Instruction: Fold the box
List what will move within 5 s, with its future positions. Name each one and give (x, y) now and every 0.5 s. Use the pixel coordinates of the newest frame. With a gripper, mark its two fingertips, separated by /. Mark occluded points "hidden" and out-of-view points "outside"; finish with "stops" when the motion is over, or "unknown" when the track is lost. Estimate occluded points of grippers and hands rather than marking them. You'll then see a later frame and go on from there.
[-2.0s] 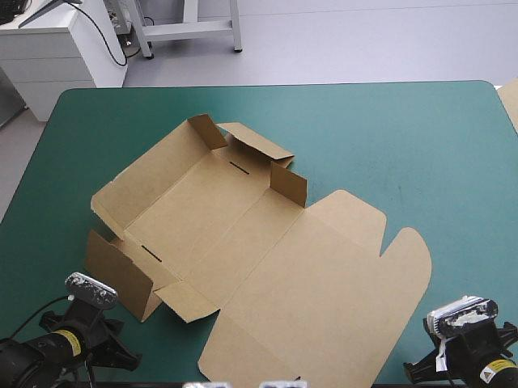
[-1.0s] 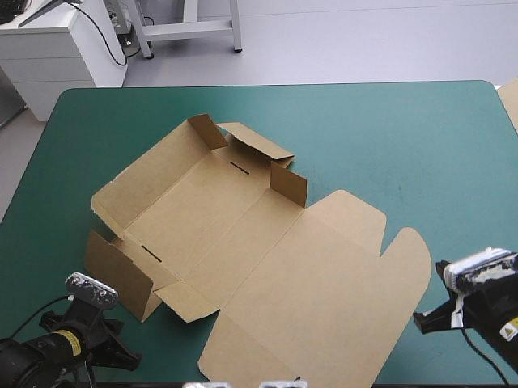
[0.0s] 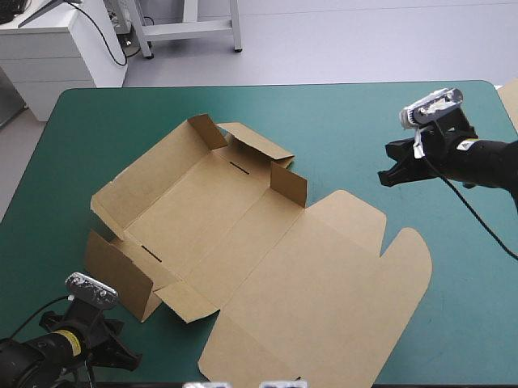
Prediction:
brown cardboard box: (261, 252) (261, 252) (261, 252) (261, 252) (261, 252) (269, 252) (275, 255) stops
left gripper: (91, 322)/(121, 325) (91, 322)/(121, 325) (91, 322)/(121, 325) (91, 322)/(121, 325) (91, 322)/(121, 325) (91, 322)/(121, 325) (91, 322)/(121, 325) (82, 309)/(114, 312) (62, 279)/(98, 282) (43, 248)/(82, 252) (59, 191)/(96, 197)
right gripper: (387, 150)/(414, 143) (334, 164)/(355, 154) (310, 170)/(326, 161) (293, 180)/(307, 171) (284, 186)/(290, 181) (280, 176)/(283, 171) (272, 172)/(273, 164) (275, 169)/(278, 157) (281, 158)/(285, 146) (287, 148)/(293, 136) (295, 128)/(305, 117)

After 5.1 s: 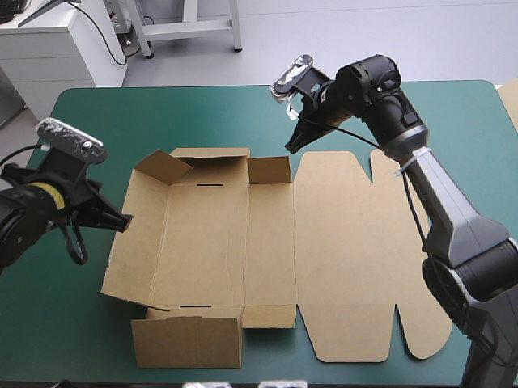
brown cardboard box: (276, 255) (276, 255) (276, 255) (276, 255) (276, 255) (276, 255) (276, 255) (276, 255) (280, 248) (291, 224) (296, 237)
left gripper: (65, 179)/(100, 187) (96, 141)/(125, 149) (41, 153)/(62, 160) (81, 207)/(96, 214) (109, 235)/(119, 234) (128, 258)/(141, 255) (136, 263)/(146, 260) (142, 262)/(146, 260) (149, 244)/(153, 241) (169, 191)/(173, 187) (203, 174)/(207, 170)
right gripper: (297, 124)/(307, 113) (349, 89)/(366, 78) (426, 99)/(449, 89) (435, 181)/(457, 170) (446, 228)/(467, 218) (448, 235)/(469, 226) (448, 235)/(469, 226) (448, 235)/(469, 226) (447, 234)/(468, 225) (445, 230)/(467, 221) (441, 225)/(464, 215)

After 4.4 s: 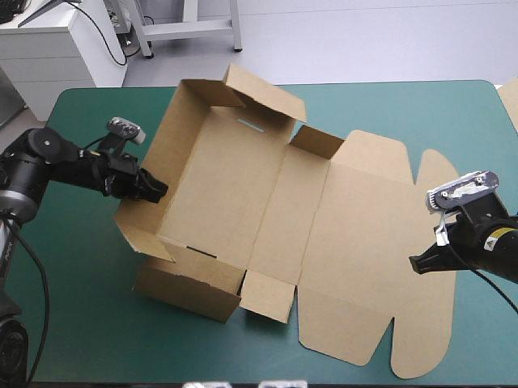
brown cardboard box: (291, 221) (296, 235) (301, 248) (291, 259) (278, 263) (271, 262) (269, 264) stops
left gripper: (163, 193)/(168, 189) (198, 177)/(201, 173) (232, 160)/(235, 156) (244, 166)/(246, 161) (238, 171)/(240, 166) (228, 164)/(230, 160) (226, 164)/(227, 159) (231, 167)/(232, 162) stops
right gripper: (445, 231)/(467, 221) (441, 225)/(464, 216) (438, 220)/(461, 210) (436, 214)/(460, 206) (428, 205)/(455, 197) (417, 191)/(443, 186) (396, 126)/(418, 121) (366, 125)/(386, 121) (360, 149)/(378, 145) (355, 172)/(372, 170) (358, 196)/(372, 187)

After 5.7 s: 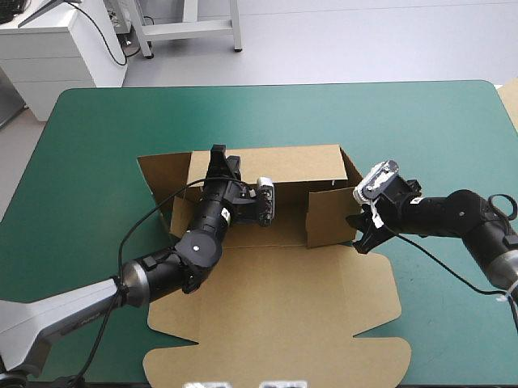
brown cardboard box: (269, 267) (268, 268) (268, 267) (274, 268) (281, 274) (288, 279) (291, 281) (293, 282) (310, 272) (317, 260) (311, 251)
left gripper: (231, 167)/(232, 162) (231, 167)/(232, 162) (231, 168)/(231, 163) (235, 176)/(236, 168) (252, 202)/(256, 182) (269, 229)/(275, 196) (258, 211)/(249, 178) (173, 146)/(183, 137) (87, 121)/(119, 126) (61, 123)/(93, 129) (58, 123)/(89, 128)
right gripper: (346, 219)/(362, 200) (328, 214)/(350, 198) (322, 206)/(342, 194) (330, 196)/(337, 192) (329, 196)/(336, 192) (329, 195)/(335, 191) (329, 195)/(335, 191) (330, 195)/(336, 191) (350, 189)/(357, 186) (359, 179)/(366, 176) (353, 168)/(359, 166)

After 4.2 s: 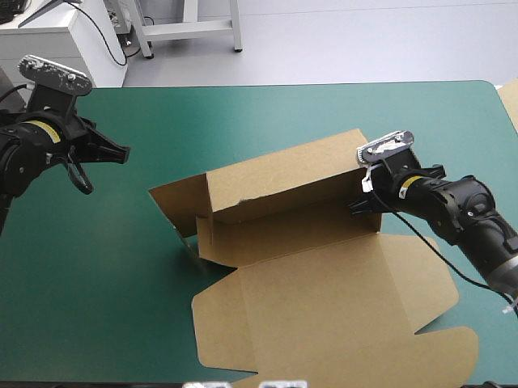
brown cardboard box: (321, 265) (314, 256) (308, 247) (303, 240) (301, 239) (301, 238) (301, 239) (326, 210) (358, 173) (349, 161) (342, 162)
left gripper: (63, 124)/(95, 129) (60, 123)/(91, 128) (57, 123)/(88, 127) (55, 123)/(86, 127) (55, 123)/(86, 127) (55, 123)/(86, 127) (56, 125)/(87, 129) (57, 125)/(85, 129) (69, 130)/(84, 133) (114, 129)/(117, 133) (169, 115)/(170, 119)
right gripper: (363, 186)/(370, 183) (357, 175)/(363, 172) (350, 164)/(356, 162) (342, 155)/(357, 152) (340, 144)/(362, 140) (338, 158)/(360, 153) (344, 166)/(355, 164) (372, 131)/(379, 129) (420, 92)/(426, 90) (426, 73)/(432, 72) (417, 71)/(423, 70)

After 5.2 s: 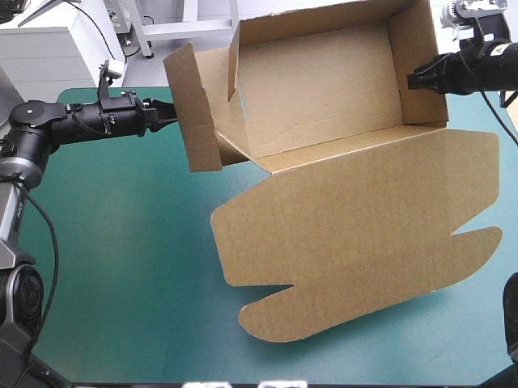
brown cardboard box: (342, 162) (332, 163) (322, 164) (312, 159) (302, 149) (289, 145) (285, 144) (286, 170) (288, 203) (291, 236) (289, 234)
left gripper: (185, 109)/(186, 113) (196, 107)/(196, 111) (206, 104)/(206, 109) (212, 106)/(216, 108) (214, 109)/(225, 107) (198, 92)/(229, 92) (194, 80)/(209, 80) (201, 104)/(209, 104) (209, 138)/(216, 138) (217, 171)/(223, 172) (199, 165)/(223, 172)
right gripper: (415, 72)/(422, 70) (400, 74)/(407, 72) (386, 75)/(392, 74) (374, 72)/(381, 71) (366, 66)/(372, 65) (360, 63)/(367, 62) (361, 66)/(367, 64) (354, 92)/(360, 91) (345, 126)/(351, 124) (335, 159)/(342, 157) (312, 161)/(345, 154)

